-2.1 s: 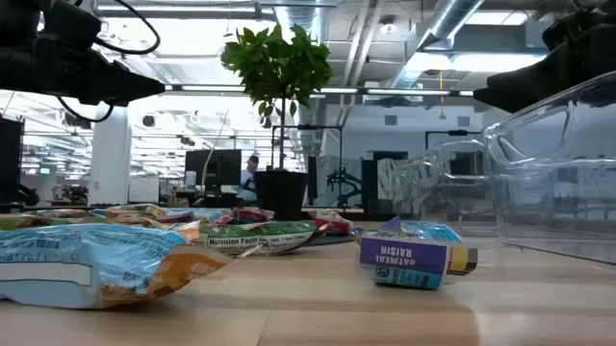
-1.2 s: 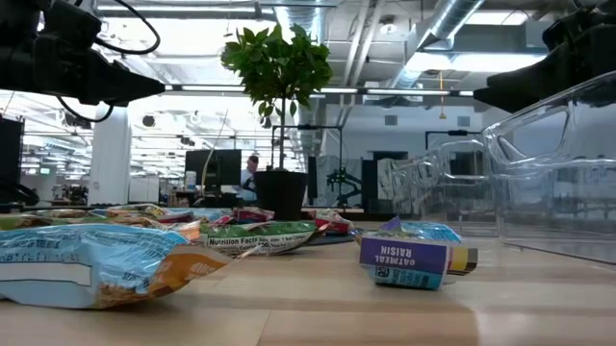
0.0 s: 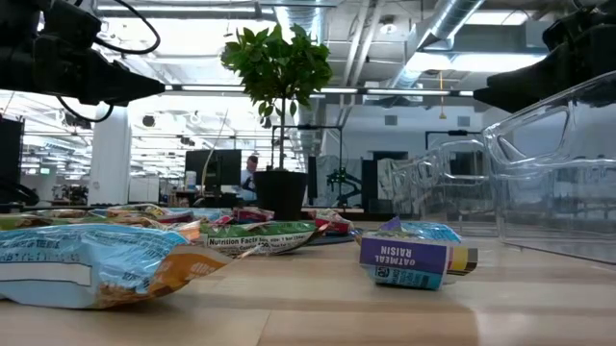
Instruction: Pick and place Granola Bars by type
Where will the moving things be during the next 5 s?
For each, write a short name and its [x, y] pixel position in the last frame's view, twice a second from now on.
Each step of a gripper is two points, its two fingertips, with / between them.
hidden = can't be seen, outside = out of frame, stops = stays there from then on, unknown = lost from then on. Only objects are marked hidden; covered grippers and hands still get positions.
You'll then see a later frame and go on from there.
robot's left gripper: [164, 92]/[159, 90] [156, 56]/[147, 48] [159, 53]/[150, 44] [154, 47]/[144, 42] [155, 40]/[147, 37] [149, 17]/[141, 16] [162, 46]/[157, 48] stops
robot's right gripper: [486, 83]/[473, 94] [486, 78]/[473, 90] [482, 66]/[471, 83] [494, 28]/[479, 42] [500, 17]/[481, 29] [409, 19]/[399, 27] [344, 126]/[333, 127] [345, 165]/[327, 161] [344, 180]/[316, 167] [351, 221]/[319, 202] [335, 212]/[304, 192]

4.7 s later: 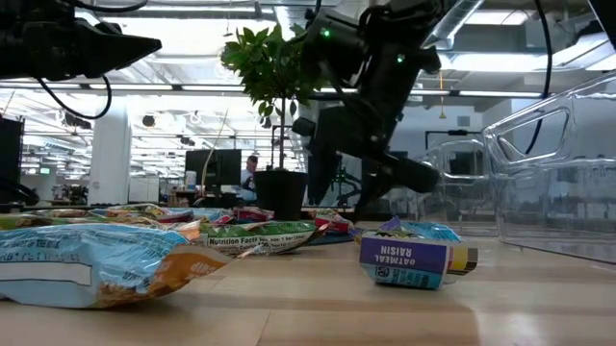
red granola bar: [330, 222] [325, 222] [323, 222] [323, 222] [323, 222] [323, 222] [323, 222] [323, 222] [321, 222] [322, 208] [345, 165]
robot's right gripper: [348, 223]/[316, 204] [338, 212]/[309, 195] [334, 209]/[319, 200] [296, 171]/[283, 162] [278, 160]/[266, 153] [317, 193]/[301, 190] [328, 194]/[304, 190] [336, 213]/[308, 205] [339, 230]/[316, 224] [337, 220]/[329, 218] [348, 152]/[343, 151]

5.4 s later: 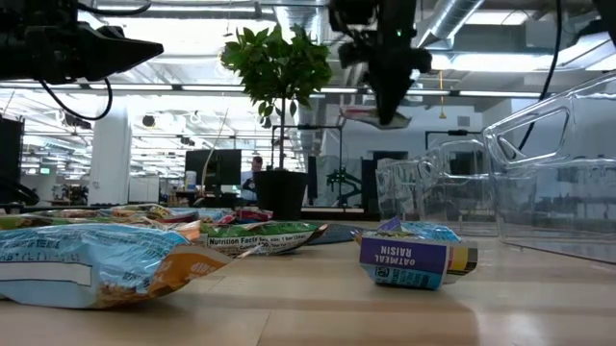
red granola bar: [375, 117] [419, 155] [445, 177] [448, 188] [447, 202] [447, 213] stops
robot's left gripper: [163, 50]/[158, 51] [164, 52]/[158, 53] [164, 52]/[158, 52] [164, 52]/[158, 52] [164, 51]/[158, 51] [162, 50]/[156, 50] [169, 91]/[159, 91] [193, 165]/[181, 166] [187, 192]/[174, 192] [182, 194]/[171, 195] [201, 187]/[193, 192]
robot's right gripper: [384, 125]/[382, 125] [425, 162]/[425, 162] [444, 179]/[444, 179] [444, 179]/[443, 180] [414, 132]/[413, 132] [380, 69]/[370, 73] [385, 72]/[372, 76] outside outside outside outside

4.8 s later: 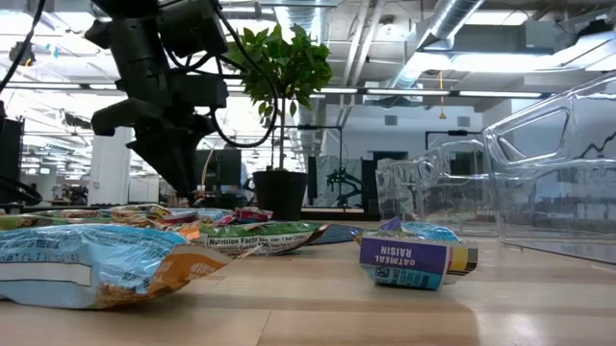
blue and purple granola bar: [197, 215] [197, 215] [197, 215] [197, 215] [200, 210] [205, 202] [229, 184] [306, 113] [344, 65] [384, 83] [424, 101]
robot's left gripper: [193, 191]/[184, 194] [209, 191]/[203, 196] [210, 195]/[204, 197] [208, 228]/[201, 232] [205, 223]/[201, 225] [204, 223]/[203, 224] [235, 192]/[233, 192] [317, 119]/[315, 119] [352, 74]/[351, 74] [415, 80]/[415, 81] [468, 93]/[469, 94]
robot's right gripper: outside [462, 1]/[446, 4] [458, 10]/[442, 12] [457, 10]/[442, 12] [458, 10]/[442, 13] [458, 10]/[442, 13] [460, 21]/[444, 23] [426, 36]/[419, 35] [435, 77]/[438, 73] [465, 112]/[470, 109] [468, 113]/[473, 110]

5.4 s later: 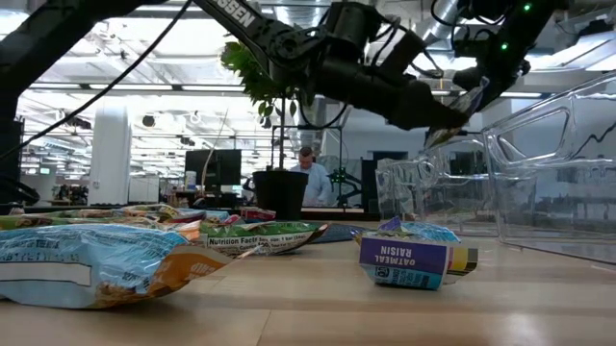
blue and purple granola bar: [456, 115] [486, 207] [489, 220] stops
purple oatmeal raisin bar: [414, 259] [414, 259] [414, 259] [414, 259] [414, 259] [414, 259] [414, 259] [414, 259] [414, 259] [397, 257] [368, 255]
shiny blue granola bar: [421, 235] [421, 235] [421, 235] [421, 235] [421, 235] [421, 235] [421, 235] [421, 235] [421, 235] [426, 237] [435, 238]
robot's left gripper: [464, 117]/[466, 118] [463, 106]/[472, 109] [439, 87]/[445, 92] [297, 129]/[285, 125] [229, 158]/[211, 155] [212, 176]/[201, 179] [224, 171]/[214, 175] [224, 171]/[213, 176] [224, 171]/[213, 176] [213, 179]/[201, 184] [213, 179]/[202, 183]
robot's right gripper: [468, 113]/[473, 110] [467, 113]/[473, 110] [458, 115]/[462, 113] [428, 92]/[428, 93] [394, 62]/[384, 63] [370, 123]/[356, 121] [384, 132]/[366, 131] [364, 107]/[342, 105] [377, 145]/[349, 144] [408, 207]/[358, 209] [414, 234]/[347, 235]

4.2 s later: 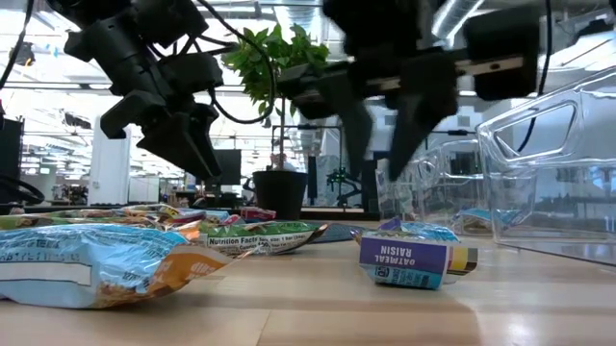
purple oatmeal raisin bar: [414, 259] [385, 256] [356, 254] [333, 247] [321, 241] [318, 240] [317, 240] [317, 238] [328, 193] [363, 162] [372, 99]
green granola bar: [262, 237] [262, 237] [262, 237] [262, 237] [262, 237] [262, 237] [262, 237] [262, 237] [226, 227] [237, 232] [239, 234]
shiny blue granola bar: [421, 235] [430, 237] [439, 239] stops
robot's right gripper: [388, 181]/[355, 181] [405, 204]/[344, 205] [407, 237]/[348, 237] [375, 234]/[352, 234] [366, 232]/[344, 232] [365, 232]/[343, 232] [361, 232]/[340, 232] [361, 228]/[343, 228] [352, 179]/[342, 179] [387, 145]/[380, 146] [390, 88]/[386, 90]

